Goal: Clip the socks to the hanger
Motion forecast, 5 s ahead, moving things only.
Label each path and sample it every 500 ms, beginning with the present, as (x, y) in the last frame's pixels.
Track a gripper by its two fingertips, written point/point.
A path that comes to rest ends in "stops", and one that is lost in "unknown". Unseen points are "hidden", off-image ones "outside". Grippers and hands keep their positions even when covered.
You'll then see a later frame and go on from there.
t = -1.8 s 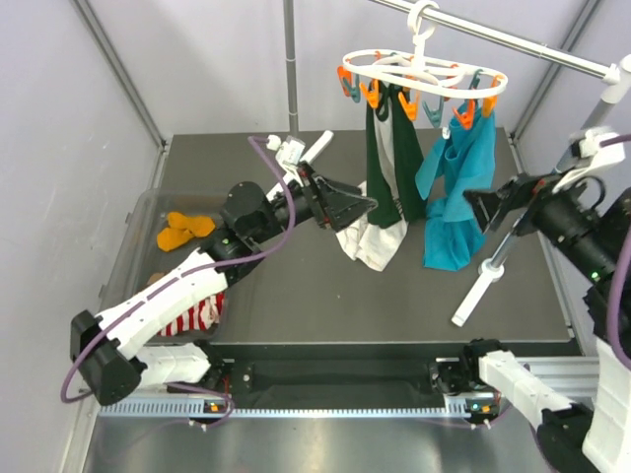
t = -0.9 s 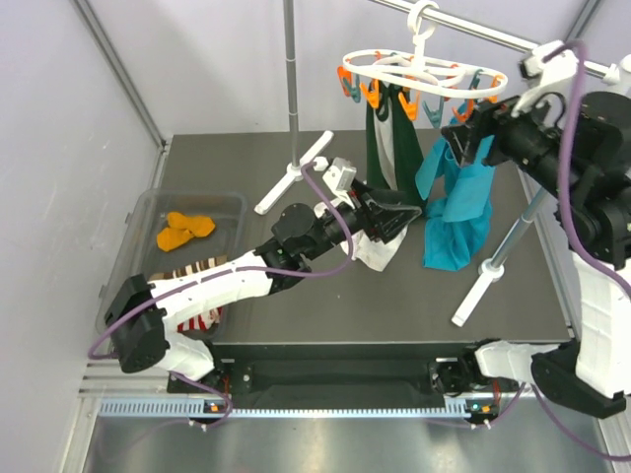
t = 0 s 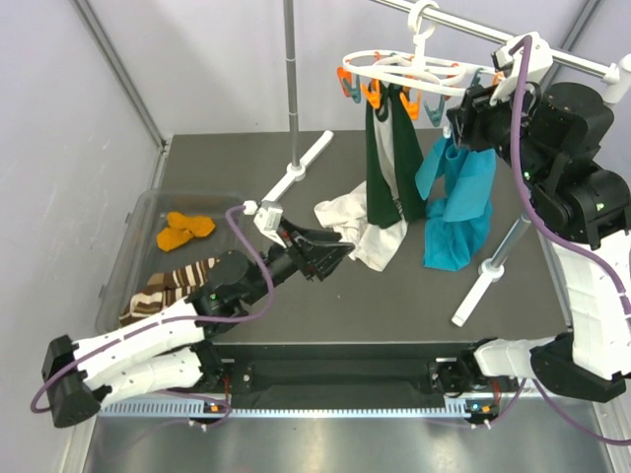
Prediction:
orange sock: (191, 225) (191, 225) (191, 225) (191, 225) (191, 225) (191, 225) (193, 225) (192, 204) (278, 193) (362, 196) (411, 198)
robot's left gripper: (341, 234)/(353, 245) (266, 247)/(284, 247) (216, 227)/(231, 221) (194, 228)/(204, 220) (175, 235)/(184, 220) (164, 222)/(173, 208) (175, 223)/(181, 213) (176, 202)/(176, 202) (261, 148)/(261, 148) (378, 179)/(378, 179) (418, 174)/(418, 174)
robot's right gripper: (449, 108)/(468, 102) (456, 106)/(460, 105) (447, 119)/(451, 118) (446, 120)/(449, 119) (445, 123)/(448, 122) (445, 123)/(448, 122) (445, 123)/(448, 122) (444, 124)/(448, 122) (440, 126)/(443, 125) (435, 129)/(438, 128) (429, 131)/(432, 130)

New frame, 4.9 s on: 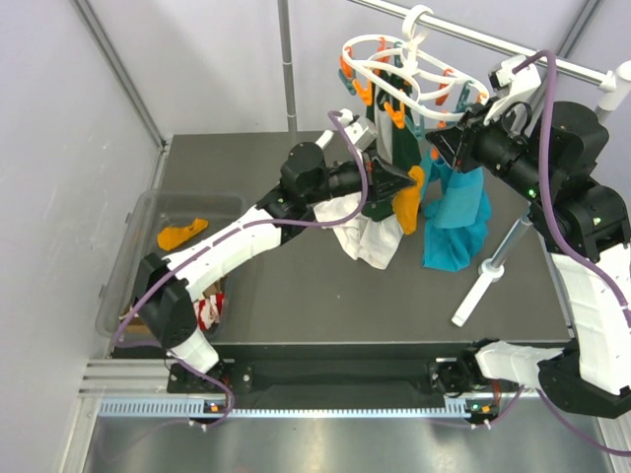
orange sock: (408, 201) (419, 188) (422, 186) (425, 184) (428, 184) (428, 187) (441, 201) (432, 187) (422, 172) (426, 173) (427, 171)
robot's left gripper: (414, 178)/(414, 178) (424, 166)/(424, 166) (427, 164)/(427, 164) (428, 161)/(428, 161) (431, 160)/(431, 160) (430, 164)/(430, 164) (446, 183)/(446, 183) (437, 174)/(437, 174) (425, 169)/(425, 169) (430, 172)/(430, 172) (431, 166)/(431, 166)

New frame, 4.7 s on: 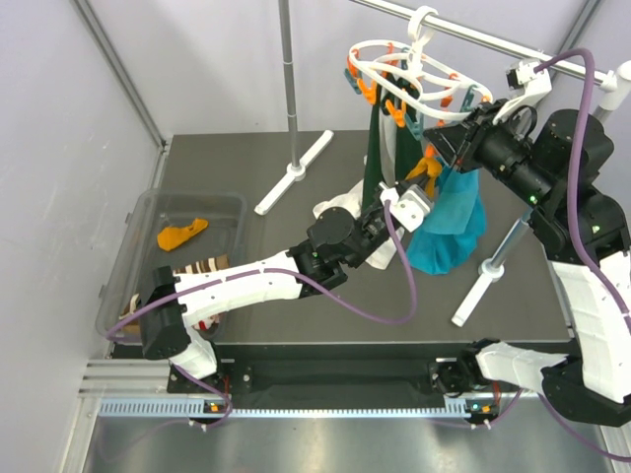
orange sock: (427, 173) (427, 169) (429, 169) (447, 165) (447, 165) (447, 166) (448, 162) (448, 163) (443, 171) (475, 173) (461, 177)
white clip hanger: (419, 82) (419, 82) (421, 83) (423, 80) (424, 79) (424, 79) (425, 79) (425, 79) (426, 79) (437, 84) (441, 82)
robot's left gripper: (430, 171)/(430, 171) (431, 163)/(431, 163) (432, 160)/(432, 160) (413, 149)/(439, 170) (365, 132)/(388, 146) (410, 129)/(422, 150) (427, 125)/(436, 141) (434, 123)/(441, 138) (439, 117)/(441, 122) (455, 133)/(459, 139) (450, 130)/(455, 136)
robot's right gripper: (427, 129)/(430, 128) (427, 129)/(430, 128) (426, 129)/(434, 127) (423, 135)/(454, 127) (442, 153)/(465, 144) (423, 158)/(440, 149) (435, 154)/(452, 145) (433, 150)/(450, 141) (426, 147)/(439, 140) (420, 124)/(434, 120) (430, 125)/(447, 120)

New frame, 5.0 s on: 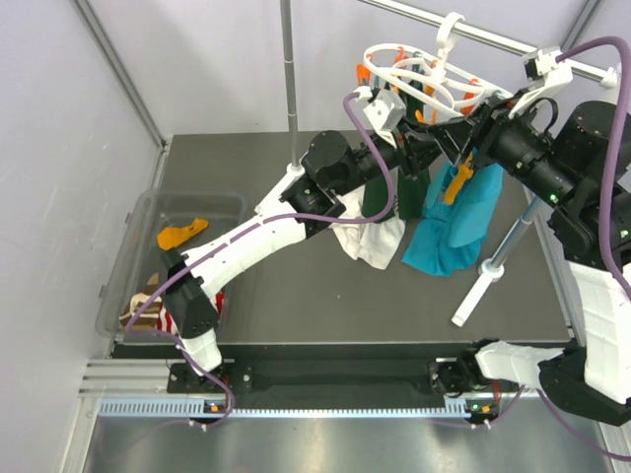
orange sock: (460, 177) (459, 180) (468, 181) (476, 180) (466, 178) (471, 177) (492, 177) (494, 177) (491, 172) (483, 167) (479, 166)
robot's left gripper: (450, 130)/(455, 136) (449, 130)/(453, 136) (448, 131)/(453, 137) (446, 129)/(453, 138) (450, 127)/(457, 138) (454, 131)/(461, 142) (461, 129)/(464, 134) (462, 134)/(465, 138) (459, 132)/(462, 136) (459, 130)/(463, 135) (396, 146)/(418, 168)
robot's right gripper: (430, 125)/(447, 120) (433, 126)/(453, 120) (431, 128)/(452, 122) (449, 131)/(470, 123) (450, 134)/(471, 126) (435, 140)/(455, 133) (444, 134)/(464, 129) (450, 124)/(473, 121) (447, 119)/(467, 117) (460, 112)/(463, 112) (460, 112)/(462, 112)

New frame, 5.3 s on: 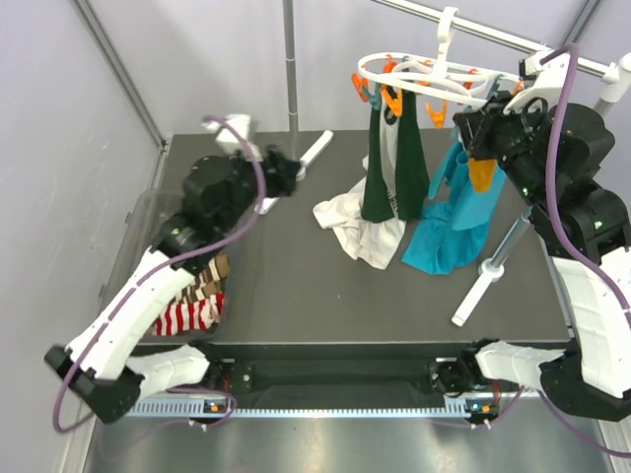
orange sock: (481, 166) (480, 171) (478, 171) (476, 172) (476, 173) (475, 173) (472, 174) (466, 177) stops
orange sock: hidden (180, 235) (180, 235) (181, 232) (183, 226) (218, 202) (315, 175) (401, 179) (425, 166) (428, 163) (431, 161)
white clip hanger: (440, 82) (435, 82) (433, 82) (432, 83) (431, 84) (431, 85) (429, 85) (427, 86) stops
robot's left gripper: (272, 160)/(299, 163) (174, 228)/(198, 214) (174, 237)/(193, 229) (176, 238)/(190, 233) (183, 229)/(188, 227) (189, 204)/(189, 204) (319, 176)/(319, 176) (406, 180)/(406, 180) (411, 168)/(411, 168) (415, 162)/(415, 162) (421, 159)/(421, 159)
robot's right gripper: (461, 113)/(464, 113) (456, 117)/(458, 116) (452, 118)/(454, 118) (452, 119)/(454, 119) (450, 120)/(452, 119) (450, 120)/(452, 120) (445, 122)/(447, 122) (440, 124)/(441, 123) stops

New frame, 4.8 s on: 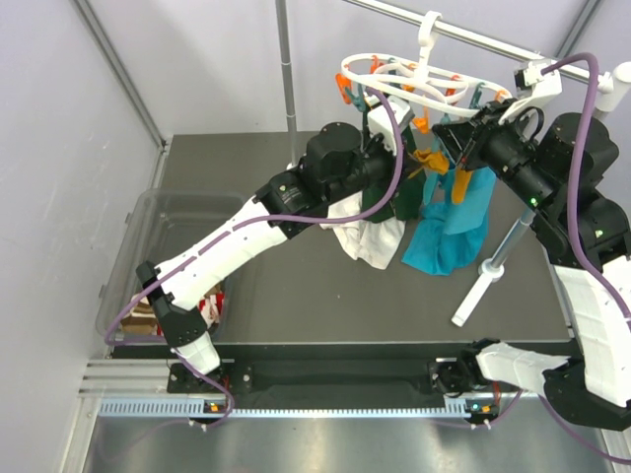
orange sock: (462, 177) (462, 178) (462, 174) (462, 166) (462, 159) (462, 151) (463, 143) (463, 136) (463, 128) (476, 141) (486, 153)
orange sock: (430, 162) (433, 159) (434, 153) (435, 146) (436, 138) (437, 131) (438, 123) (439, 116) (440, 108) (447, 129) (453, 147)
teal garment: (453, 202) (453, 203) (450, 199) (447, 193) (443, 187) (440, 181) (436, 175) (432, 168) (429, 162) (448, 164) (463, 168)
robot's left gripper: (419, 162)/(419, 162) (423, 151)/(423, 151) (425, 149)/(425, 149) (415, 147)/(441, 167) (371, 160)/(396, 177) (318, 161)/(347, 172) (303, 197)/(329, 207) (282, 225)/(305, 234) (288, 232)/(310, 242) (318, 228)/(338, 239) (330, 192)/(352, 205)
robot's right gripper: (437, 125)/(439, 125) (436, 127)/(438, 127) (432, 132)/(440, 129) (427, 138)/(448, 132) (447, 157)/(472, 148) (413, 235)/(428, 228) (418, 241)/(437, 248) (431, 197)/(450, 207) (399, 172)/(418, 177) (410, 221)/(437, 225) (391, 268)/(419, 264)

